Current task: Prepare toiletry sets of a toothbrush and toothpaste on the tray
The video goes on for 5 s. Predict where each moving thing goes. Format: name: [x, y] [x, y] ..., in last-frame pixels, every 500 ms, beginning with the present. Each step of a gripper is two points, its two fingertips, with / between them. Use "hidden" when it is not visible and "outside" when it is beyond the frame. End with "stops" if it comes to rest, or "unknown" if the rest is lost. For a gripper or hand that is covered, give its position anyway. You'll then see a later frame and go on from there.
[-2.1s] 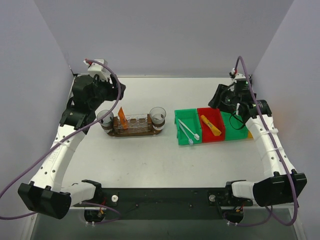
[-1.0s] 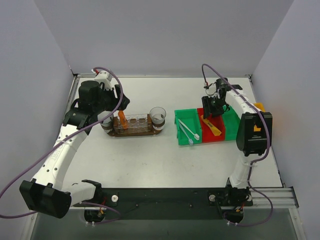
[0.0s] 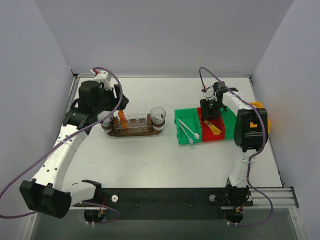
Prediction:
yellow toothpaste tube: [211, 127] [210, 126] [210, 123] [213, 115] [197, 104] [170, 97] [157, 95] [157, 97] [156, 115] [155, 123] [154, 124]
robot's left gripper: [117, 100]/[128, 100] [116, 100]/[127, 100] [117, 99]/[128, 100] [118, 99]/[129, 100] [130, 88]/[139, 90] [151, 88]/[156, 91] [158, 93]/[162, 95] [161, 97]/[162, 98] [159, 116]/[160, 117] [158, 126]/[158, 127] [158, 126]/[158, 128]
robot's right gripper: [202, 121]/[208, 120] [201, 121]/[207, 120] [204, 118]/[208, 118] [208, 112]/[212, 111] [201, 96]/[205, 96] [166, 88]/[169, 88] [155, 85]/[157, 85] [156, 86]/[158, 86] [175, 89]/[180, 89] [165, 104]/[169, 104] [163, 108]/[166, 108]

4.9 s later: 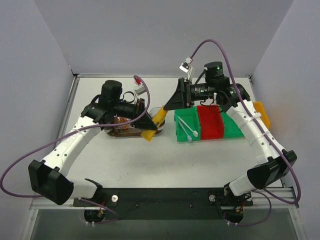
yellow toothpaste tube: [154, 124] [154, 124] [162, 110] [161, 96] [153, 82] [151, 79] [151, 79] [151, 83] [145, 95] [135, 107] [130, 112]
robot's left gripper: [158, 126]/[158, 128] [158, 126]/[158, 127] [153, 109]/[157, 114] [144, 85]/[148, 86] [145, 83]/[146, 83] [145, 83]/[145, 83] [144, 83]/[144, 83] [144, 86]/[144, 86] [137, 97]/[137, 97] [132, 113]/[132, 113] [126, 110]/[127, 111]
robot's right gripper: [164, 108]/[166, 108] [160, 110]/[162, 110] [169, 100]/[171, 100] [176, 75]/[178, 75] [169, 70]/[169, 70] [168, 70]/[169, 70] [168, 70]/[169, 71] [169, 75]/[171, 77] [190, 81]/[196, 84] [201, 89]/[209, 91] [202, 90]/[211, 93]

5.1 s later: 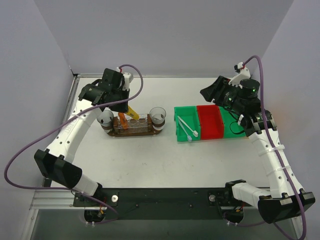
yellow toothpaste tube: [130, 112] [129, 114] [129, 115] [130, 116] [131, 117] stops
robot's left gripper: [127, 110]/[127, 110] [126, 111]/[126, 111] [126, 112]/[126, 112] [126, 113]/[127, 113] [128, 114]/[128, 114] [129, 114]/[129, 114] [129, 115]/[130, 115] [129, 115]/[131, 115] [127, 113]/[132, 115] [127, 108]/[135, 110] [127, 95]/[136, 98]
robot's right gripper: [202, 91]/[211, 93] [202, 92]/[211, 94] [201, 92]/[210, 94] [200, 92]/[209, 95] [198, 92]/[207, 95] [197, 92]/[206, 94] [196, 91]/[205, 94] [195, 91]/[204, 94] [195, 91]/[204, 93] [194, 92]/[203, 95] [184, 106]/[191, 104]

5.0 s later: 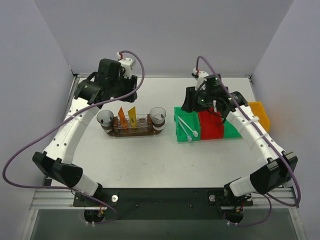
white toothbrush: [189, 127] [189, 127] [189, 127] [189, 127] [190, 127] [196, 120] [184, 131] [182, 146] [181, 148] [178, 138] [175, 127]
robot's left gripper: [127, 94]/[136, 97] [126, 99]/[135, 101] [124, 98]/[133, 100] [122, 98]/[132, 100] [123, 98]/[132, 100] [133, 93]/[141, 96] [154, 112]/[159, 121] [164, 128]/[165, 139] [167, 136]/[168, 145] [165, 151]/[165, 152] [164, 144]/[164, 145]
robot's right gripper: [182, 109]/[190, 107] [186, 127]/[192, 126] [188, 130]/[193, 128] [189, 129]/[190, 129] [191, 129]/[192, 128] [196, 122]/[198, 121] [185, 133]/[186, 133] [182, 148]/[183, 147] [180, 149]/[181, 148] [179, 147]/[180, 147] [175, 126]/[182, 128]

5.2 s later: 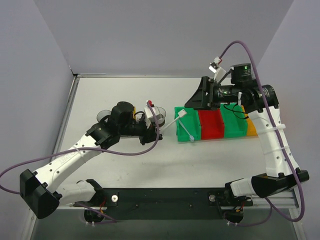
white toothbrush: [173, 121] [171, 120] [171, 120] [171, 120] [170, 119] [170, 119] [169, 115] [158, 111] [149, 107] [145, 109] [144, 110]
robot's left gripper: [162, 136]/[163, 137] [162, 136]/[162, 137] [162, 136]/[162, 136] [162, 136]/[162, 137] [161, 137]/[161, 137] [159, 129]/[163, 136] [150, 115]/[155, 122] [119, 100]/[128, 100] [112, 102]/[121, 101] stops
robot's right gripper: [185, 106]/[193, 108] [182, 103]/[188, 104] [177, 108]/[182, 108] [176, 110]/[179, 111] [174, 110]/[176, 111] [173, 110]/[176, 110] [177, 107]/[180, 107] [161, 100]/[165, 99] [150, 99]/[153, 97] [145, 99]/[148, 97] [143, 101]/[146, 99]

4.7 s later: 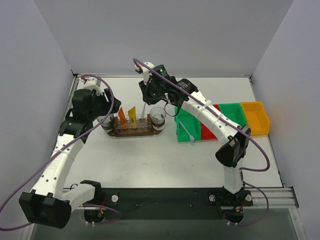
white toothbrush: [144, 109] [144, 111] [144, 113] [142, 115] stops
robot's right gripper: [144, 100]/[147, 98] [143, 103]/[146, 101] [142, 106]/[144, 103] [139, 108]/[142, 105] [139, 109]/[142, 106] [136, 107]/[139, 105] stops

